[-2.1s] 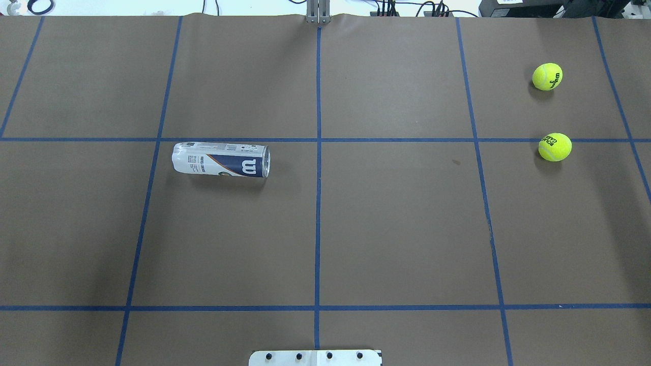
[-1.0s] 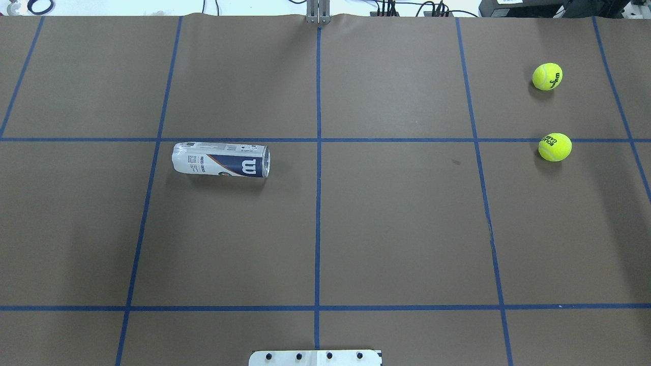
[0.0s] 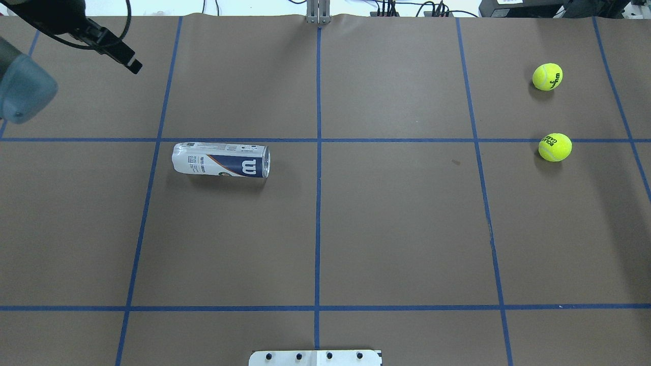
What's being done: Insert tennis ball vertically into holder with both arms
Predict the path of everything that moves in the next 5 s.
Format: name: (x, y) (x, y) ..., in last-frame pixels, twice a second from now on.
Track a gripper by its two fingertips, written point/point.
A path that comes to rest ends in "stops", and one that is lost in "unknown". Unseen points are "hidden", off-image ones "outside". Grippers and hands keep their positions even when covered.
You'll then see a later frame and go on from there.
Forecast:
robot's left gripper: (108, 52)/(139, 70) (170, 59)/(194, 88) (230, 88)/(242, 124) (268, 112)/(275, 149) (273, 129)/(277, 166) (273, 132)/(271, 168) (267, 131)/(263, 166) (265, 134)/(262, 169) (268, 140)/(264, 175) stops

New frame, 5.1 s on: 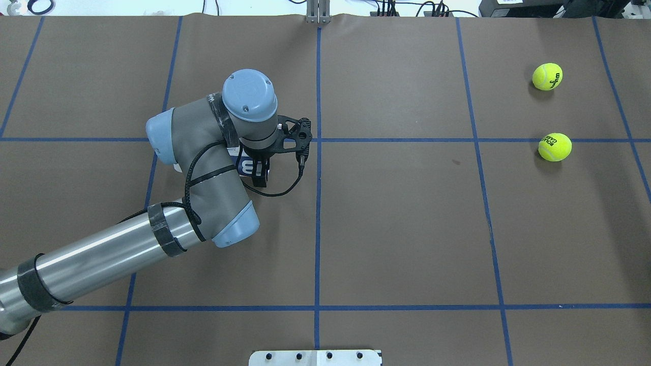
clear Wilson tennis ball can: (221, 160) (221, 159) (221, 158) (221, 156) (227, 146) (238, 136) (278, 127) (309, 111) (314, 120) (309, 124) (301, 126)
robot's left gripper: (266, 145)/(263, 179) (269, 145)/(265, 178) (270, 145)/(266, 178) (269, 144)/(266, 176) (270, 138)/(267, 167) (283, 115)/(283, 147) (313, 88)/(324, 123) (318, 62)/(340, 93) (312, 70)/(334, 97) (297, 82)/(318, 109) (291, 81)/(312, 107)

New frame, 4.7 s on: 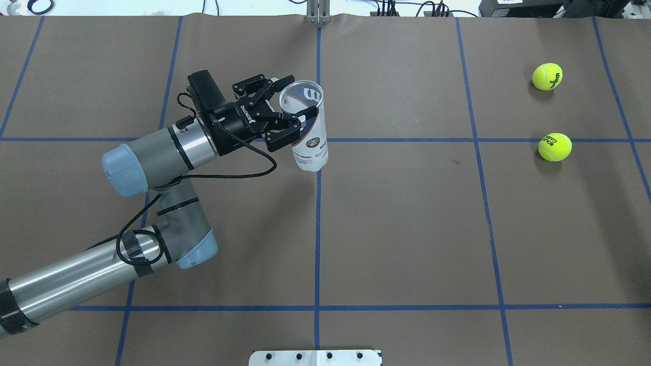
clear Wilson tennis ball can: (306, 125) (299, 126) (295, 128) (294, 129) (295, 133) (296, 137) stops
robot's left gripper: (296, 80)/(316, 107) (289, 83)/(310, 108) (286, 87)/(306, 112) (285, 88)/(305, 113) (286, 91)/(306, 117) (288, 97)/(308, 123) (288, 99)/(308, 124) (287, 100)/(307, 125) (284, 99)/(306, 128) stops

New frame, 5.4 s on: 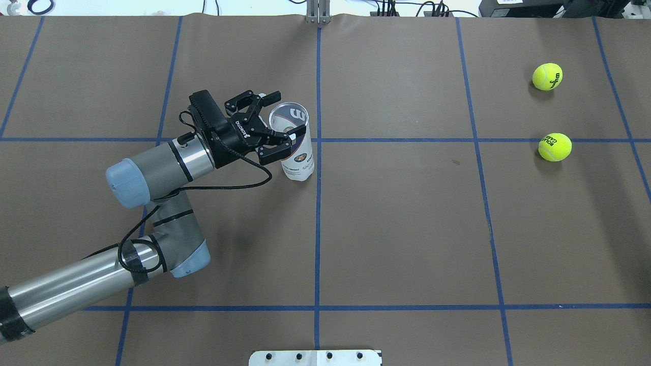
robot's left gripper: (282, 96)/(305, 126) (281, 96)/(304, 126) (283, 93)/(307, 125) (285, 90)/(309, 122) (273, 76)/(299, 108) (232, 86)/(255, 120) (212, 114)/(233, 145) (225, 143)/(244, 172) (232, 148)/(251, 177) stops
robot's right gripper: outside outside outside outside outside outside outside outside outside (624, 143)/outside (582, 139)/(619, 134)

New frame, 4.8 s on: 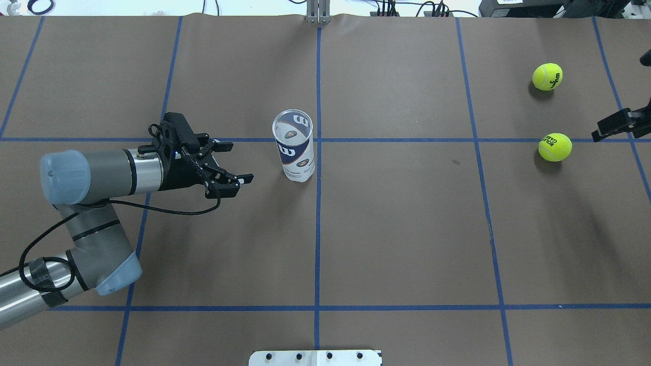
yellow tennis ball: (554, 147) (554, 147) (554, 147) (554, 147) (554, 147) (554, 147) (554, 147) (552, 143) (544, 121) (538, 101) (535, 88)
robot's left gripper: (233, 147)/(252, 177) (233, 147)/(251, 176) (232, 148)/(251, 177) (232, 148)/(250, 177) (231, 149)/(249, 178) (231, 149)/(249, 178) (231, 149)/(249, 178) (230, 149)/(248, 178) (230, 149)/(249, 178) (248, 153)/(265, 182) (259, 153)/(278, 183)
robot's right gripper: (597, 138)/(635, 134) (562, 142)/(599, 136) (548, 148)/(584, 141) (545, 150)/(579, 142) (539, 147)/(573, 138) (539, 149)/(572, 141) (537, 149)/(571, 140) (539, 148)/(563, 142) (529, 122)/(553, 116) (523, 101)/(547, 96) (519, 88)/(544, 84)

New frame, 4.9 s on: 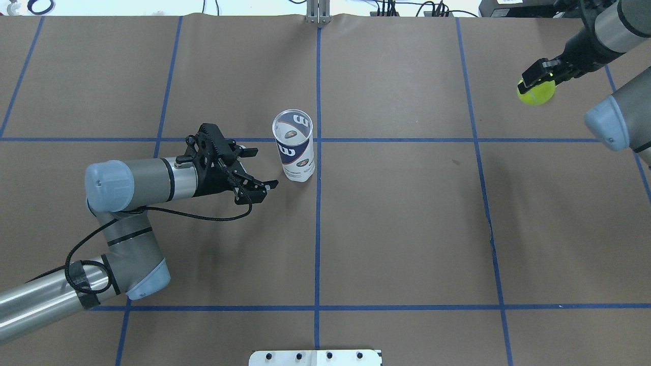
yellow tennis ball: (536, 88) (529, 85) (521, 82) (512, 81) (508, 82) (506, 83) (502, 84) (498, 85) (497, 85) (493, 83) (471, 81)
robot's left gripper: (258, 153)/(277, 183) (269, 158)/(288, 188) (279, 160)/(298, 189) (277, 156)/(297, 185) (281, 154)/(301, 183) (285, 154)/(305, 182) (284, 151)/(305, 179) (284, 148)/(306, 176) (289, 144)/(311, 171) stops
robot's right gripper: (520, 89)/(545, 85) (513, 84)/(538, 81) (505, 81)/(529, 78) (495, 80)/(520, 78) (491, 83)/(516, 80) (489, 82)/(514, 79) (486, 83)/(510, 80) (481, 84)/(506, 81) (480, 84)/(505, 82) (477, 83)/(502, 80) (460, 79)/(485, 78)

